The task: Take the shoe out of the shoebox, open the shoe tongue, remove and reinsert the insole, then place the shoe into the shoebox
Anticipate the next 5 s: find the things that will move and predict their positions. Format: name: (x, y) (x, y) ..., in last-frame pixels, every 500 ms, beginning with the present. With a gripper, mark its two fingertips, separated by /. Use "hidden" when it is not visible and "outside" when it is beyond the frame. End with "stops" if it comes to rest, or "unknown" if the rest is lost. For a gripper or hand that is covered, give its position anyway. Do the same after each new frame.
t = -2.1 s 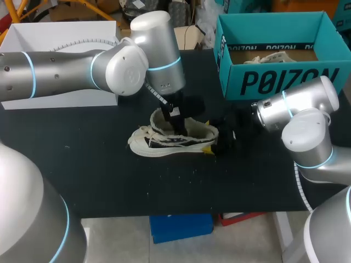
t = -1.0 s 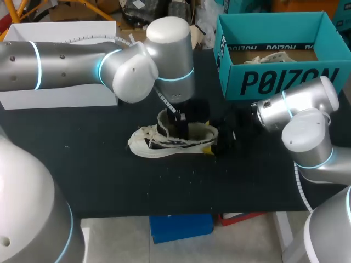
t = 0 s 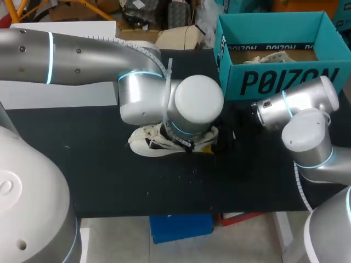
blue and white insole: hidden hidden hidden (182, 139) (186, 138) (190, 138) (192, 138) (192, 138) (193, 139) (196, 143) (209, 133)
robot's left gripper: (177, 132)/(180, 142) (178, 137)/(180, 141) (182, 140)/(182, 141) (183, 140)/(183, 142) (185, 139)/(185, 140) (191, 136)/(190, 145) (200, 136)/(198, 144) (207, 133)/(205, 141) (208, 137)/(207, 139) (204, 152)/(204, 154) (223, 138)/(223, 140)

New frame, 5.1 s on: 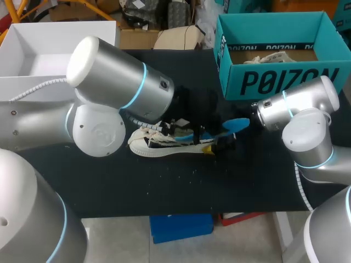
blue and white insole: (212, 130) (228, 106) (223, 105) (215, 95) (199, 83) (197, 73) stops
robot's left gripper: (227, 131)/(227, 133) (237, 96)/(237, 98) (230, 95)/(230, 97) (216, 75)/(216, 76) (196, 56)/(195, 56) (196, 40)/(195, 40) stops
robot's right gripper: (202, 150)/(201, 132) (202, 150)/(201, 132) (202, 150)/(201, 132) (202, 150)/(201, 132) (202, 150)/(201, 132) (202, 150)/(201, 132) (203, 150)/(202, 129) (219, 130)/(213, 108) (221, 122)/(211, 104) (213, 125)/(206, 105) (209, 130)/(201, 110)

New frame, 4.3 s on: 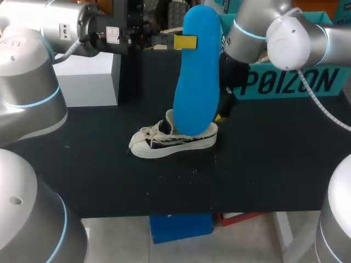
robot's right gripper: (216, 120)/(208, 102) (211, 128)/(203, 108) (206, 133)/(198, 114) (202, 135)/(194, 115) (203, 130)/(194, 110) (207, 133)/(198, 112) (212, 139)/(203, 118) (213, 142)/(205, 122) (216, 142)/(209, 122) (217, 127)/(208, 107) (203, 119)/(194, 104)

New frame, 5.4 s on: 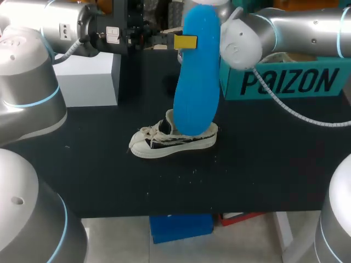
black and white canvas shoe: (173, 136) (173, 136) (177, 134) (180, 131) (184, 128) (187, 121) (190, 113) (193, 107) (191, 111) (188, 119) (187, 122)
robot's right gripper: (190, 122)/(182, 108) (183, 133)/(175, 121) (180, 129)/(180, 128) (180, 129)/(180, 128) (188, 119)/(188, 119) (205, 103)/(205, 102) (206, 101)/(206, 101) (205, 105)/(205, 105) (204, 113)/(205, 113) (199, 124)/(200, 124) (188, 113)/(203, 113)

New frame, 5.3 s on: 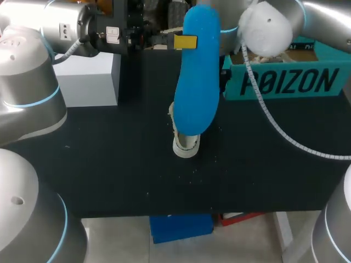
blue and white insole: (197, 72) (197, 72) (197, 72) (197, 72) (197, 72) (197, 72) (198, 71) (202, 64) (210, 67) (207, 73) (203, 99)
robot's left gripper: (197, 40)/(196, 41) (197, 40)/(196, 41) (197, 40)/(196, 41) (197, 40)/(196, 41) (197, 40)/(196, 41) (197, 40)/(196, 41) (197, 40)/(196, 41) (205, 35)/(204, 36) (216, 54)/(215, 56) (220, 65)/(219, 68) (209, 97)/(208, 99)
robot's right gripper: (185, 97)/(212, 96) (197, 90)/(223, 91) (202, 84)/(224, 91) (198, 76)/(216, 90) (200, 73)/(212, 90) (199, 71)/(206, 91) stops

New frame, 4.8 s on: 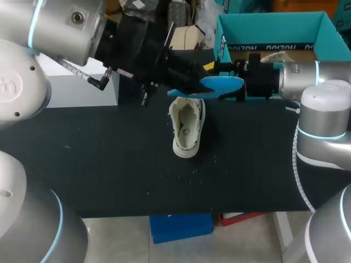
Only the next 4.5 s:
blue and white insole: (207, 88) (199, 115) (192, 137) (182, 150) (179, 152) (186, 162) (184, 157) (180, 151) (176, 147) (169, 126)
robot's left gripper: (214, 85)/(213, 88) (201, 114)/(201, 116) (192, 138)/(191, 141) (182, 157)/(182, 159) (179, 159)/(179, 161) (185, 179)/(185, 181) (180, 178)/(180, 179) (173, 170)/(173, 172) (172, 170)/(172, 171) (164, 148)/(164, 148)

